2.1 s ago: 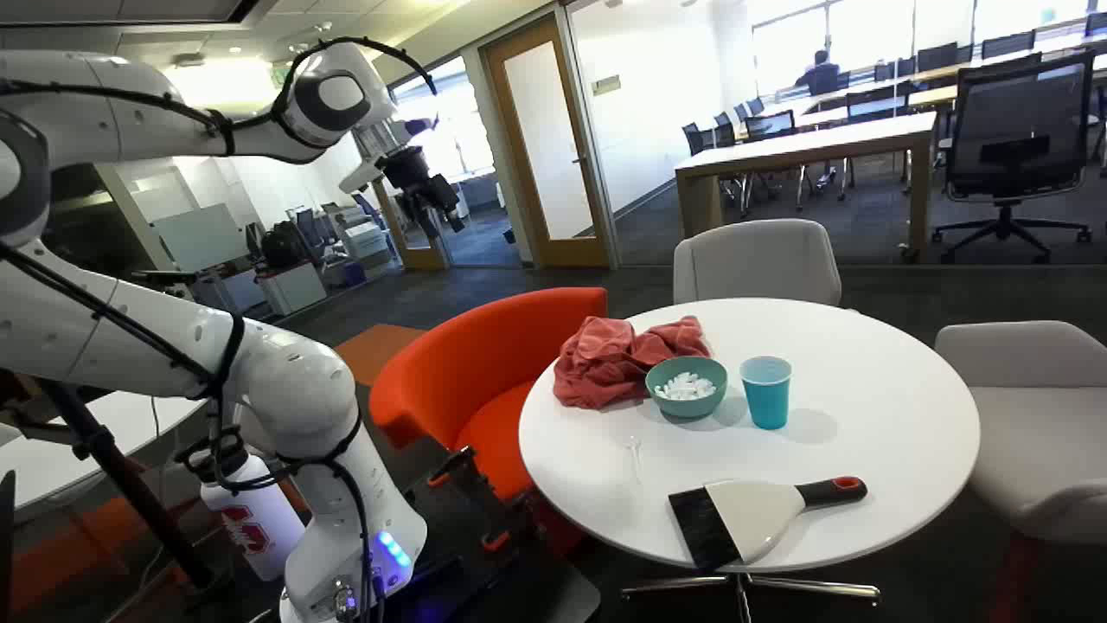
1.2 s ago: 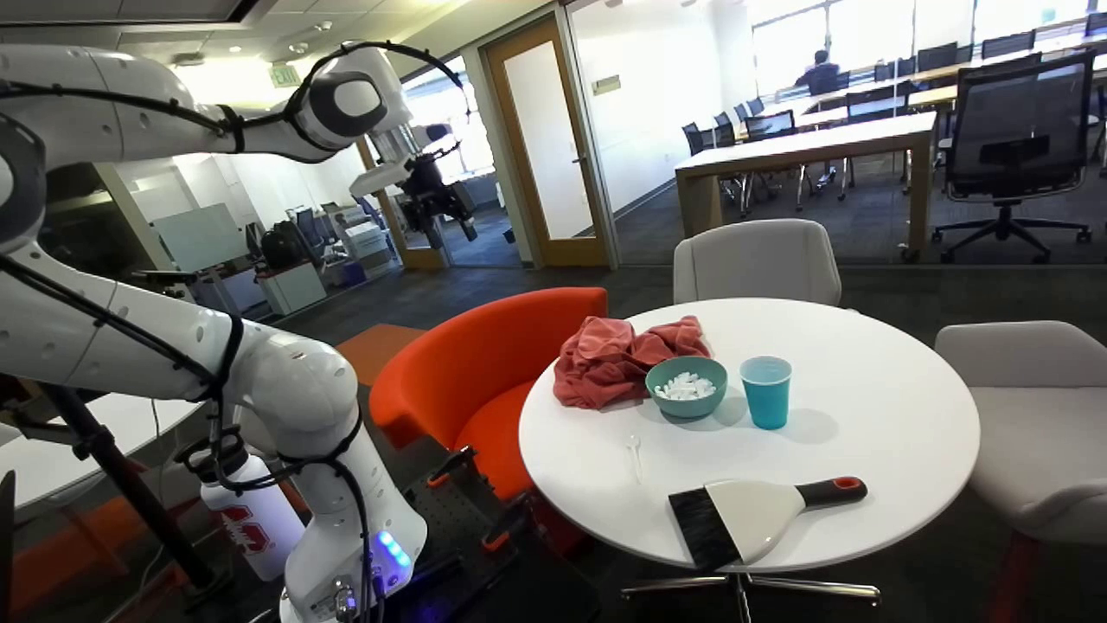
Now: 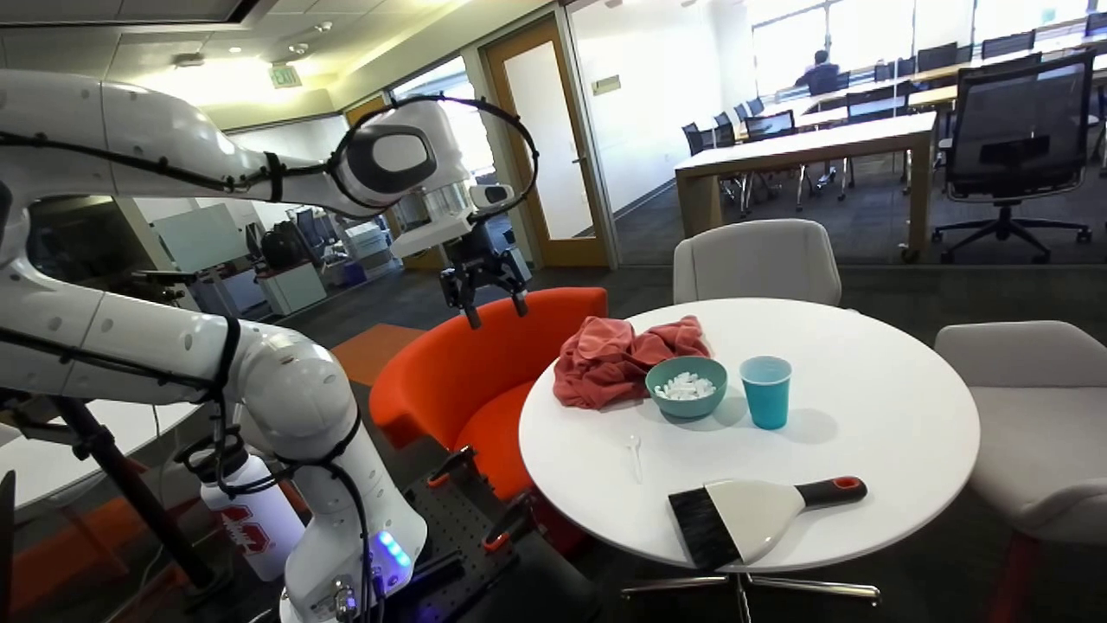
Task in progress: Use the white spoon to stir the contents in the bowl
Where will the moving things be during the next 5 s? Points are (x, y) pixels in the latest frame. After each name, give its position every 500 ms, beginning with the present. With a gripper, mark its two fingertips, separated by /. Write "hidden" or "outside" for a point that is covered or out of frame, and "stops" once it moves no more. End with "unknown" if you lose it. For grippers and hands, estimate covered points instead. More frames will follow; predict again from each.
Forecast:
gripper: (525, 315)/(482, 326) (601, 348)/(547, 366) (655, 378)/(601, 400) (661, 379)/(608, 403) (651, 401)/(602, 421) (637, 390)/(589, 408) (636, 404)/(587, 419) (636, 411)/(587, 426) (637, 421)/(589, 434) (656, 450)/(609, 459) (680, 462)/(634, 470)

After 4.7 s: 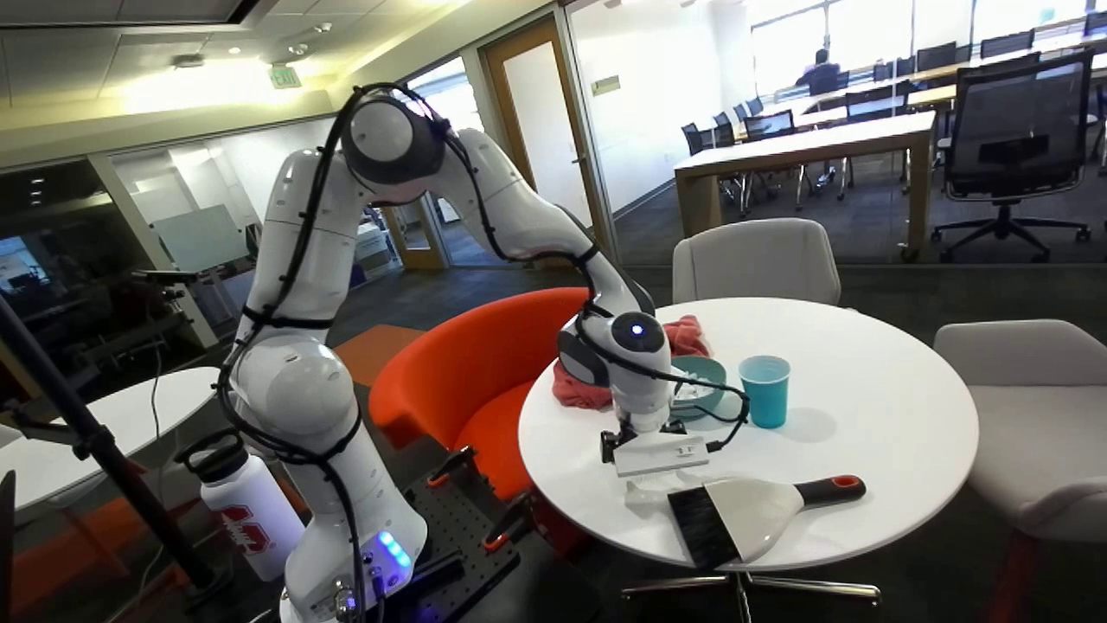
white plastic spoon: (635, 455) (635, 455) hidden hidden hidden hidden hidden hidden (631, 443) (637, 443) (662, 428)
gripper: (668, 461)/(622, 470) (679, 462)/(633, 470) (677, 462)/(632, 472) (662, 459)/(618, 469) (651, 470)/(606, 478) (653, 471)/(611, 479) (646, 473)/(630, 476) (641, 473)/(636, 474) (637, 458)/(631, 460) (653, 452)/(647, 455) (663, 445)/(658, 448)

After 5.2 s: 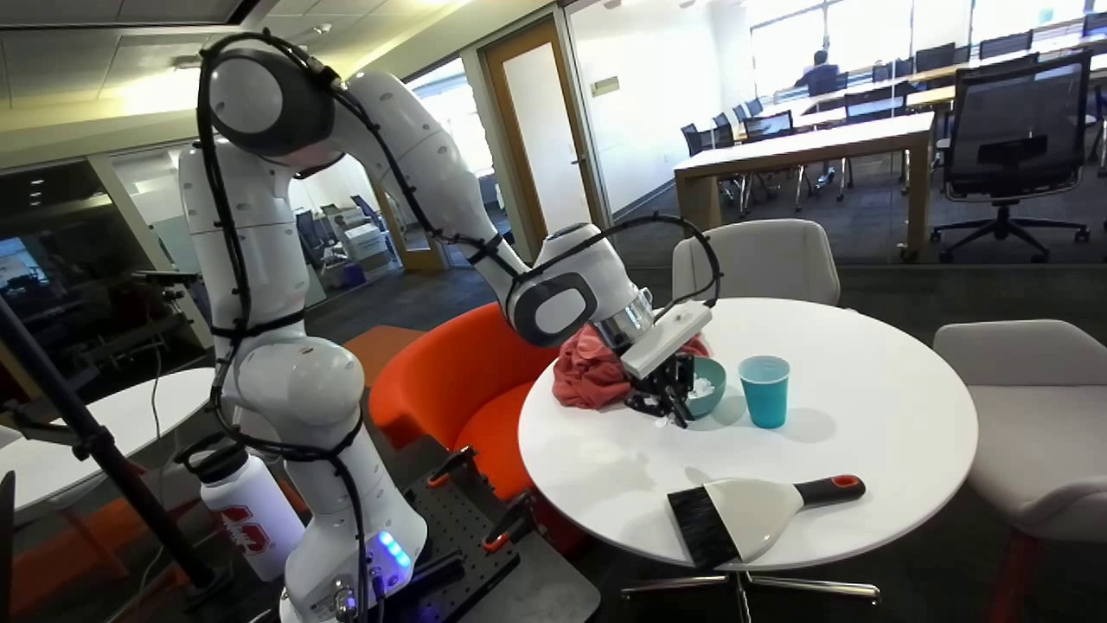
white plastic spoon: (675, 419) (696, 373) (699, 356) (705, 348) (711, 349) (708, 353) (695, 363) (677, 371) (675, 367) (692, 365) (701, 367)
gripper: (690, 419)/(686, 424) (718, 357)/(716, 362) (719, 351)/(717, 356) (721, 314)/(721, 318) (726, 322)/(726, 325) (719, 328)/(719, 332) (709, 332)/(709, 336) (692, 349)/(692, 352) (694, 341)/(694, 344) (706, 344)/(705, 347) (715, 345)/(714, 349)

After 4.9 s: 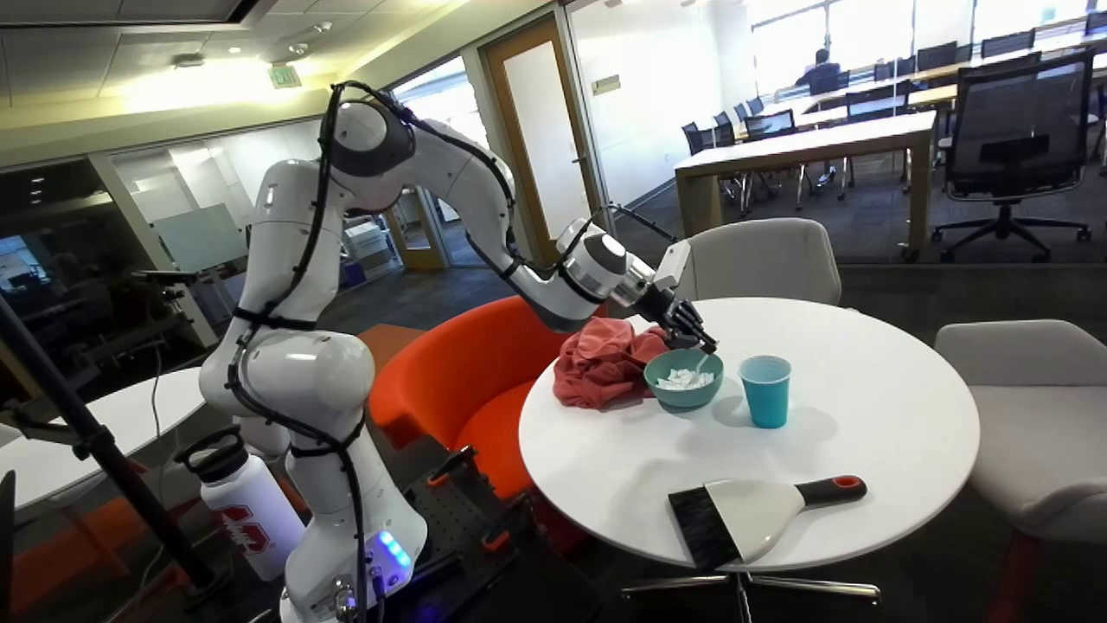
white plastic spoon: (701, 367) (705, 369) (709, 370) (710, 369) (704, 367) (692, 369) (679, 371) (672, 372) (691, 367) (701, 367) (704, 367)
gripper: (713, 345)/(713, 349) (720, 346)/(719, 349) (724, 351)/(724, 354) (726, 349)/(725, 353) (718, 347)/(718, 351) (703, 349)/(703, 353) (688, 346)/(688, 350) (687, 358)/(686, 361) (707, 346)/(706, 349) (715, 346)/(714, 349) (717, 345)/(716, 348)

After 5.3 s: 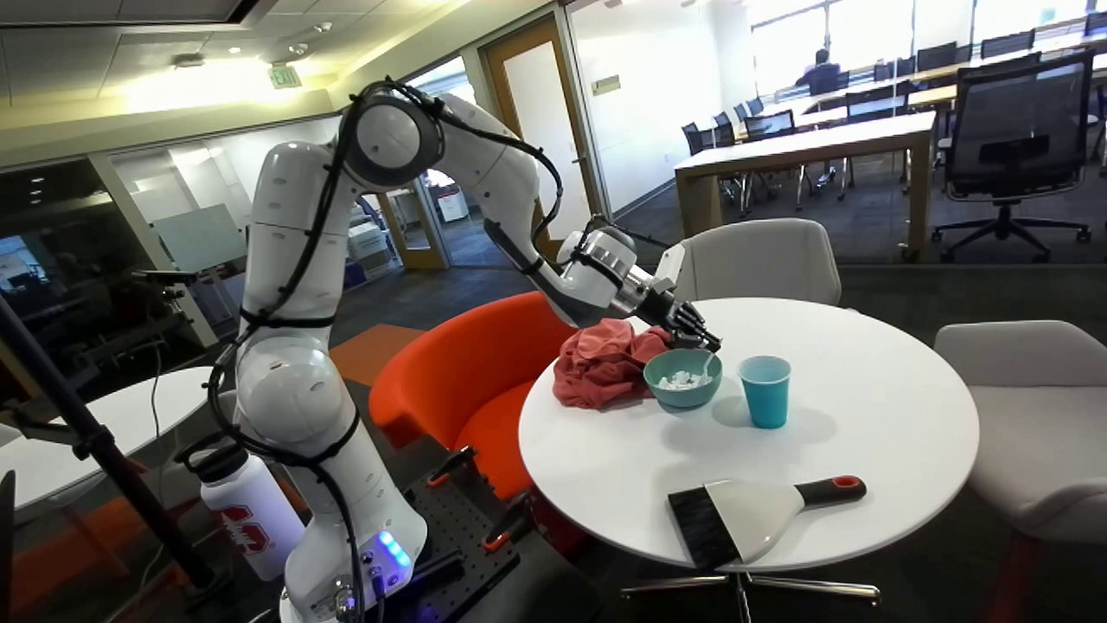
white plastic spoon: (706, 367) (707, 367) (706, 365) (699, 367) (688, 354) (677, 338) (667, 358) (659, 397) (650, 436) (646, 441) (642, 446)
gripper: (717, 345)/(717, 348) (717, 346)/(717, 349) (717, 343)/(717, 347) (711, 346)/(711, 350) (711, 341)/(710, 345) (699, 316)/(698, 320) (668, 355)/(666, 359) (657, 410)/(654, 415) (662, 426)/(657, 433) (661, 413)/(643, 442) (651, 401)/(627, 436)

